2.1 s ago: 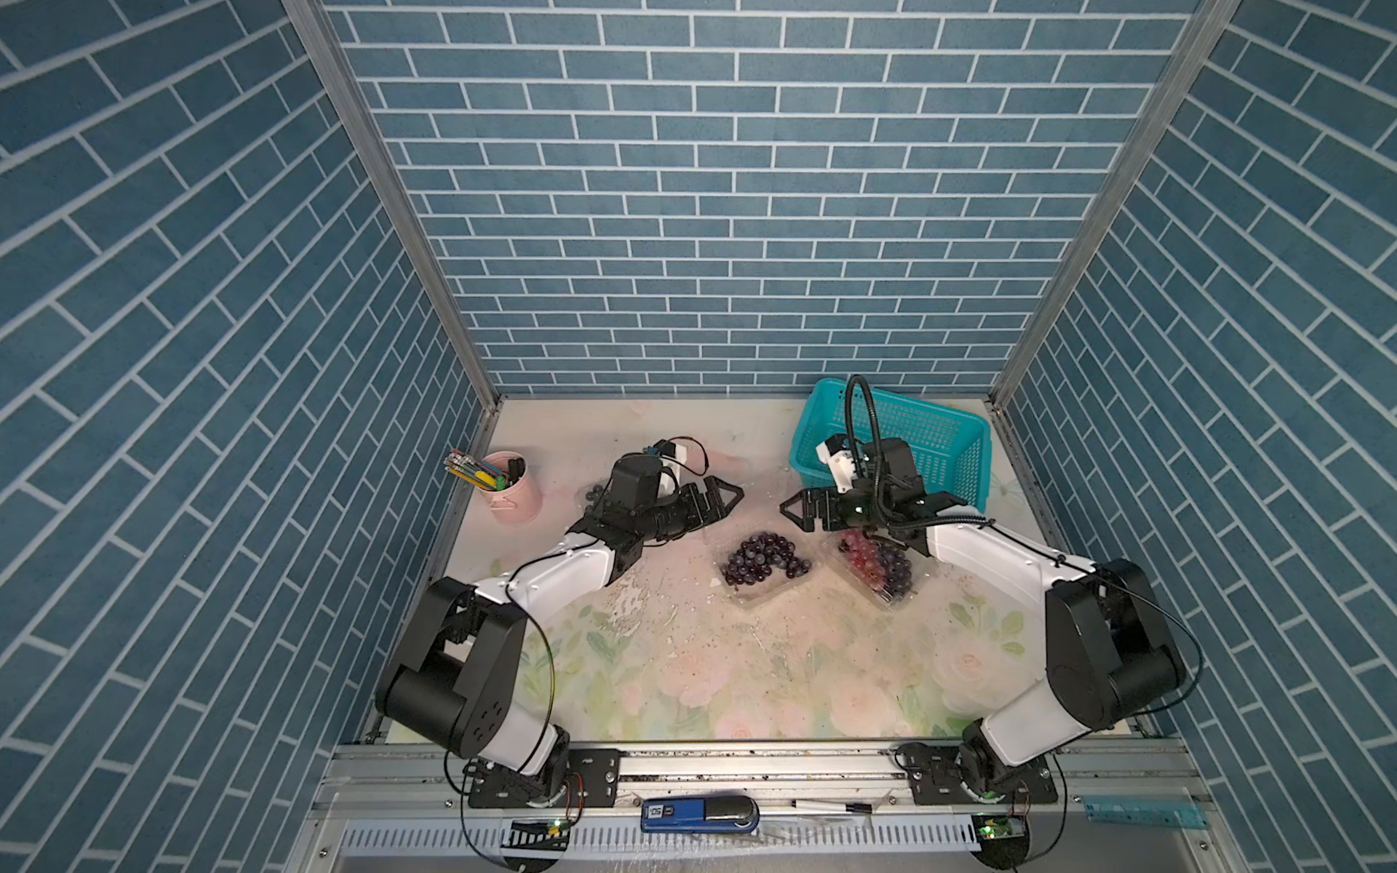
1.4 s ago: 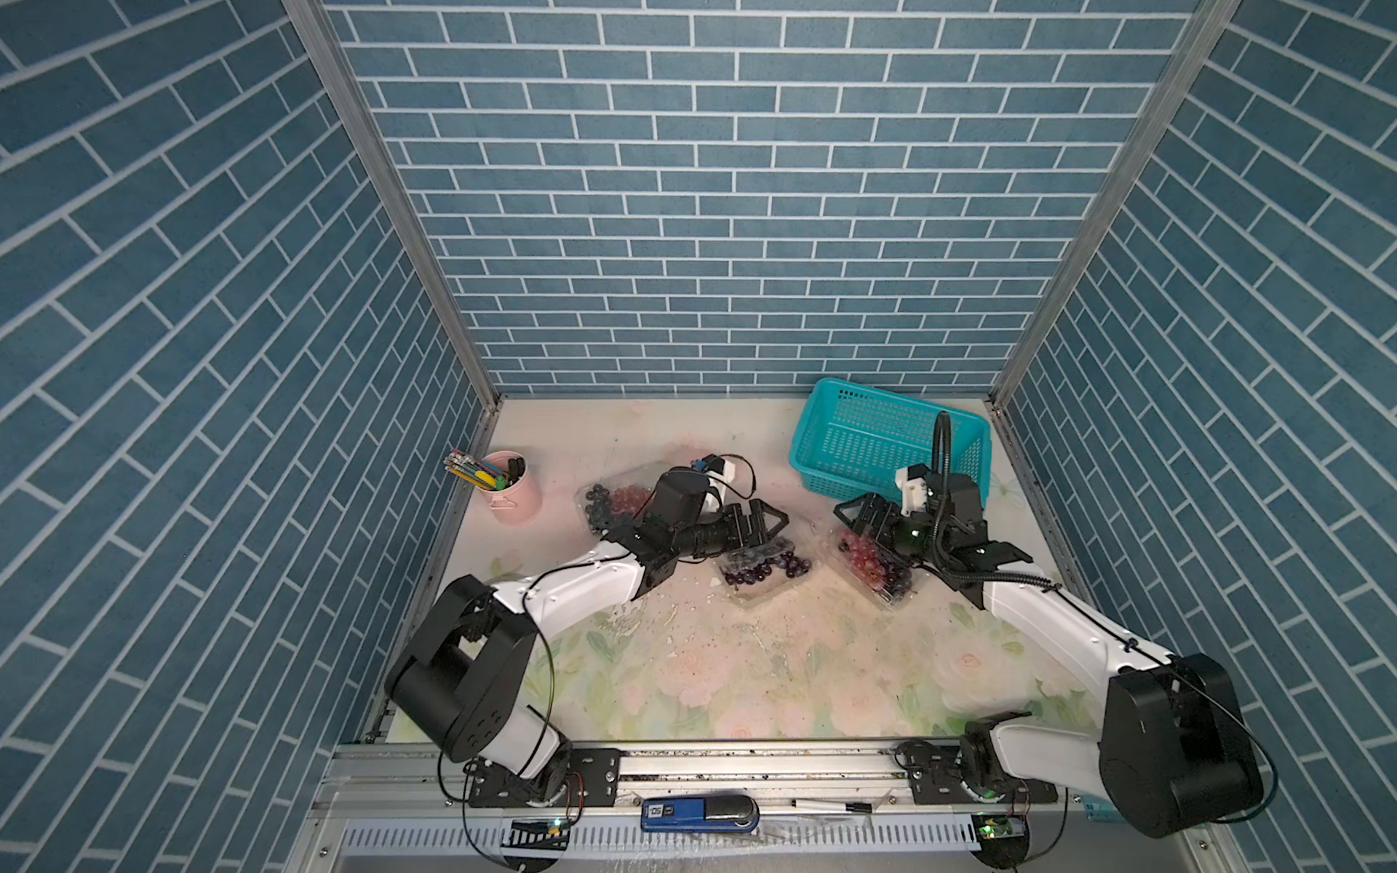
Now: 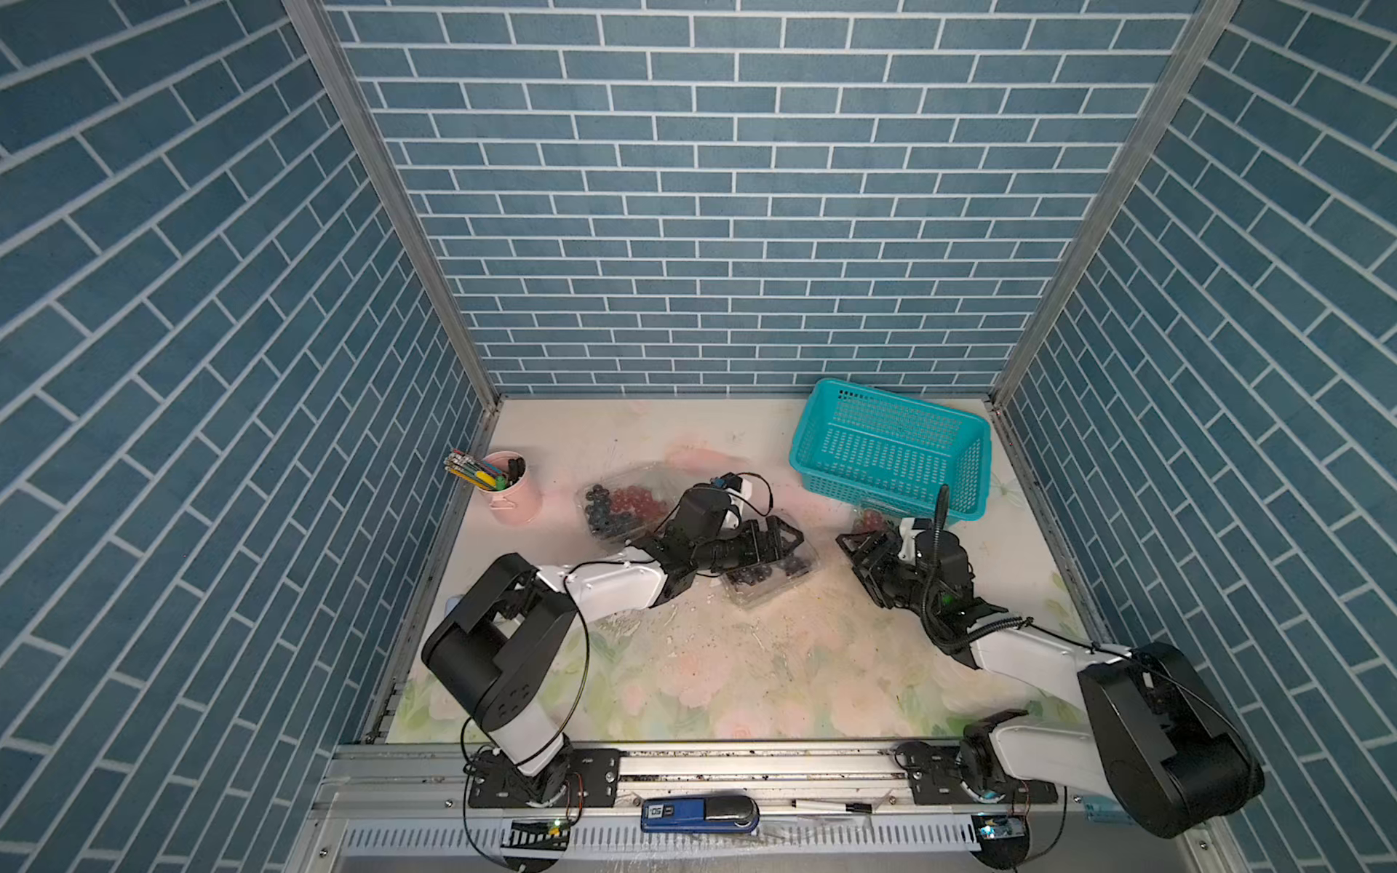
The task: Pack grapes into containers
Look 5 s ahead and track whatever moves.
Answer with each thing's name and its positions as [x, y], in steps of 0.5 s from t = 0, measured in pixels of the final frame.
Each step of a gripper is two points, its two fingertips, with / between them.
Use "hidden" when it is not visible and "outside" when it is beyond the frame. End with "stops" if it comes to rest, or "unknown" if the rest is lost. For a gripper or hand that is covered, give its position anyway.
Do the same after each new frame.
robot's left gripper: [765, 550]/[803, 539] [770, 552]/[809, 542] [773, 557]/[811, 547] [773, 557]/[811, 547] [772, 558]/[810, 548] [772, 558]/[810, 548] [742, 536]/[783, 527] [694, 579]/[728, 553] [714, 565]/[744, 537] [732, 530]/[763, 504] [707, 522]/[739, 496]
robot's right gripper: [839, 539]/[853, 566] [824, 546]/[836, 569] [817, 557]/[826, 575] [818, 558]/[821, 567] [817, 559]/[819, 564] [818, 560]/[819, 562] [826, 532]/[833, 543] [805, 520]/[840, 537] [787, 530]/[824, 545] [789, 539]/[826, 555] [782, 549]/[820, 567]

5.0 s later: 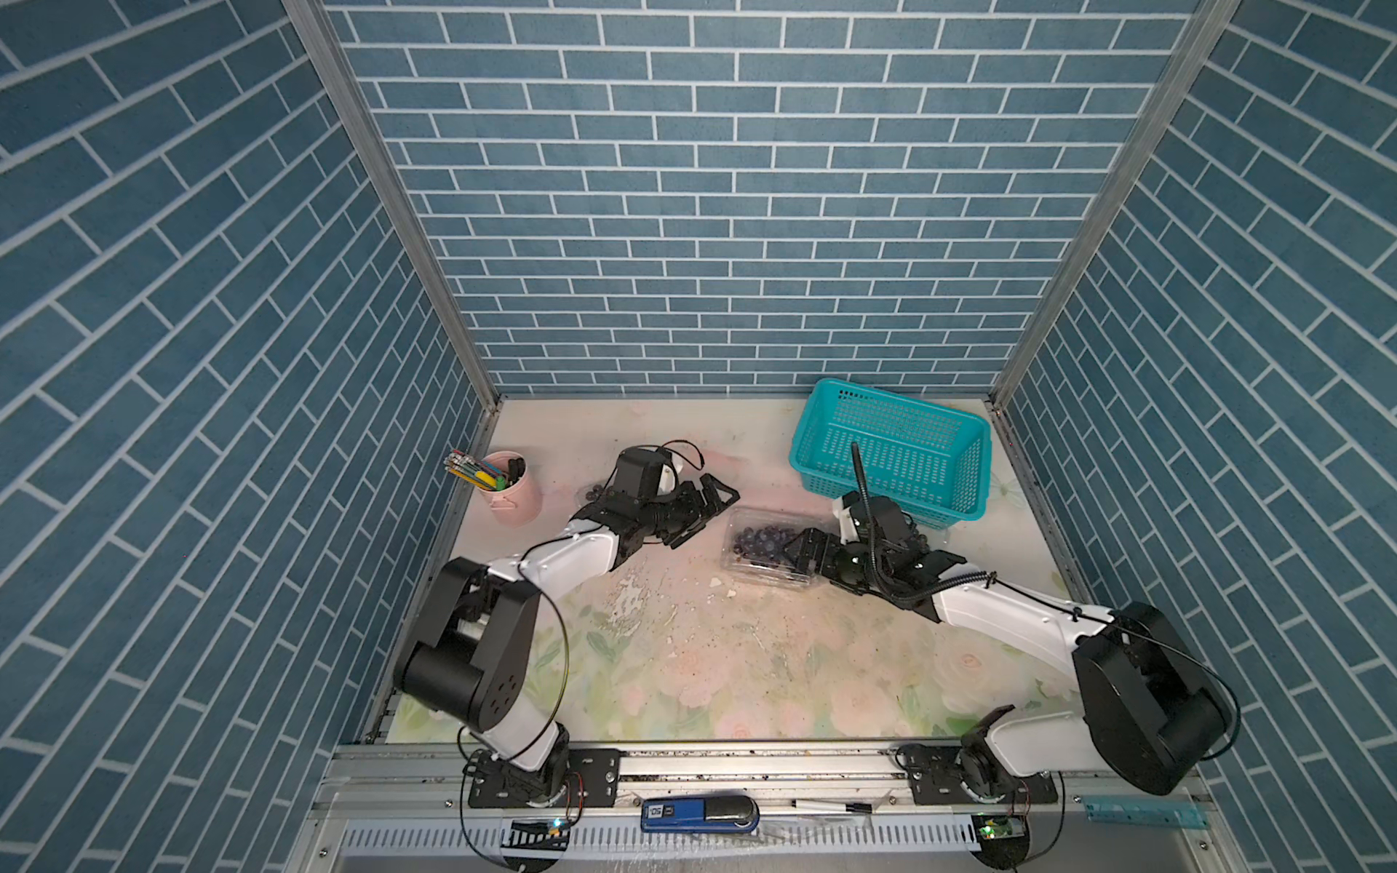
clear clamshell of dark grapes: [777, 548] [775, 546] [771, 546] [768, 546] [769, 546] [770, 546] [770, 546] [771, 544] [771, 543] [767, 542] [749, 533]
robot's left gripper: [705, 523]/[738, 497] [693, 579]/[719, 552] [701, 577]/[713, 562] [704, 571]/[713, 561] [712, 569]/[719, 561] [714, 567]/[719, 561] [715, 564]/[719, 560] [717, 560]/[719, 558] [717, 559]/[719, 557] [712, 566]/[722, 557] [681, 565]/[710, 538]
robot's right gripper: [783, 549]/[821, 567] [793, 525]/[832, 542] [777, 540]/[815, 557] [776, 538]/[813, 557] [776, 537]/[813, 556] [773, 541]/[809, 561] [769, 548]/[804, 568] [768, 548]/[803, 570] [767, 548]/[803, 569] [766, 548]/[802, 570] [750, 532]/[784, 553]

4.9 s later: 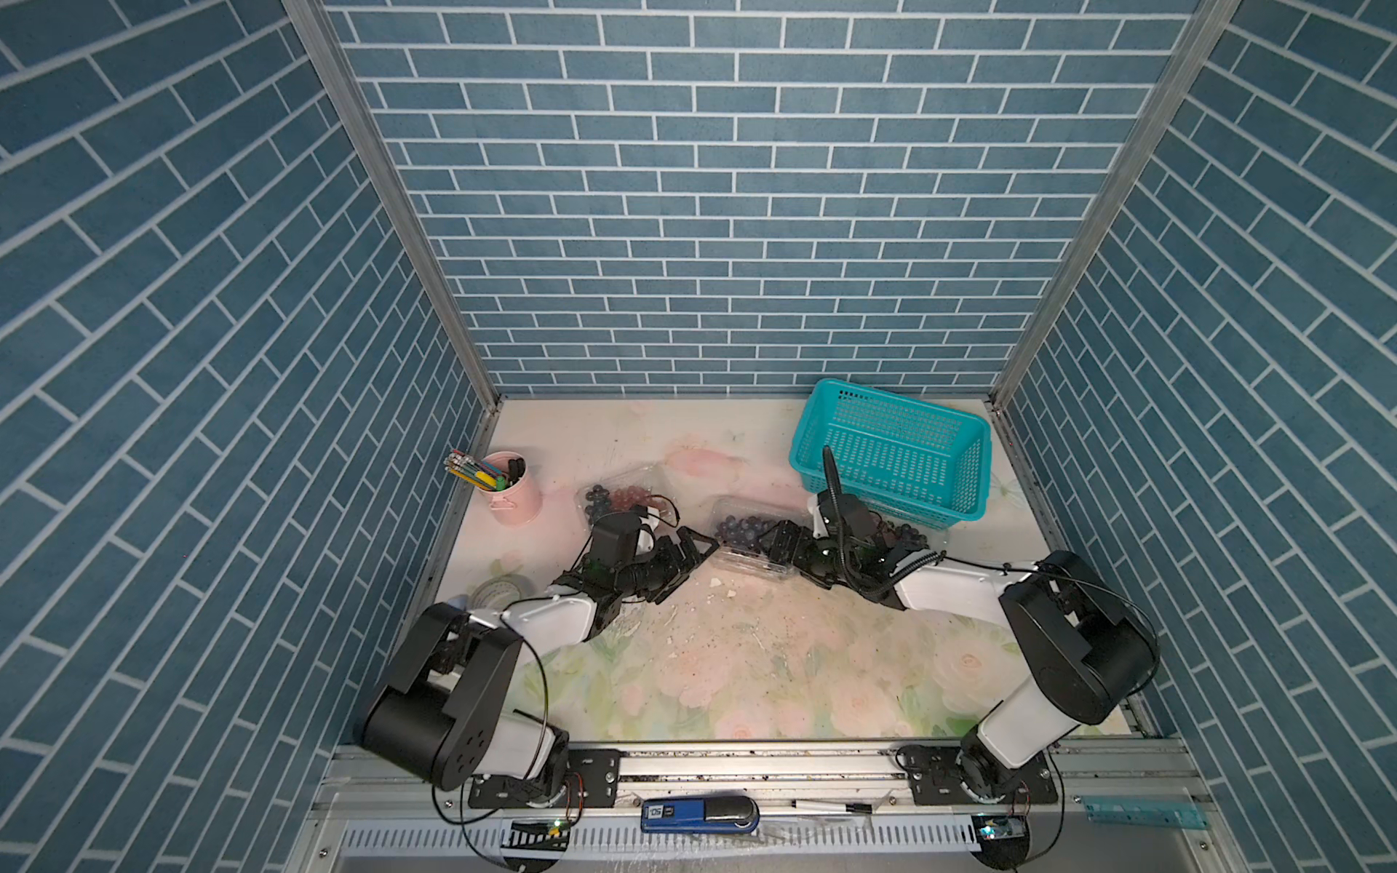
clear clamshell of dark grapes: [757, 537] [727, 522] [711, 511] stops
clear clamshell of red and dark grapes: [895, 543] [895, 548] [895, 548] [895, 548] [895, 548] [895, 546] [888, 542] [850, 530] [815, 525] stops
robot's left gripper: [688, 573]/[717, 545] [656, 557]/[686, 528] [655, 561]/[684, 531] [654, 560]/[684, 531] [662, 534]/[695, 512] [706, 526]/[743, 512] [704, 523]/[741, 510] [703, 524]/[741, 510] [698, 526]/[736, 512] [681, 523]/[722, 512] [522, 501]/[583, 482]
robot's right gripper: [756, 541]/[791, 562] [733, 516]/[767, 537] [716, 500]/[749, 518] [739, 488]/[777, 501] [823, 492]/[873, 499] [917, 559]/[971, 583] [895, 544]/[936, 571] [856, 514]/[895, 536] [820, 496]/[858, 515] [825, 493]/[867, 510] [972, 499]/[1030, 523]

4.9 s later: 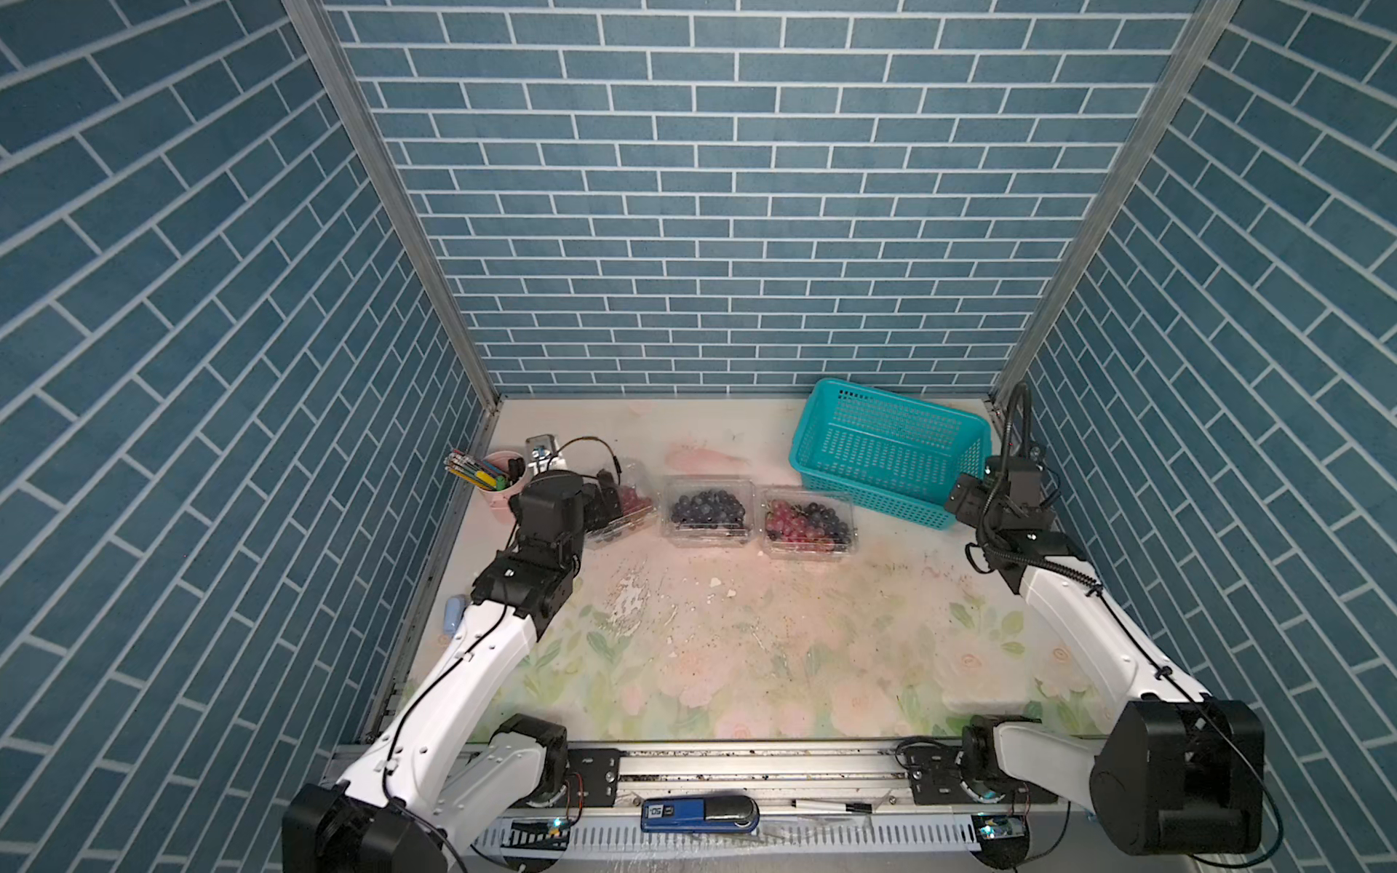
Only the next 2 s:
robot's left gripper: [542, 489]/[603, 474] [507, 530]/[563, 518] [522, 518]/[578, 509] stops

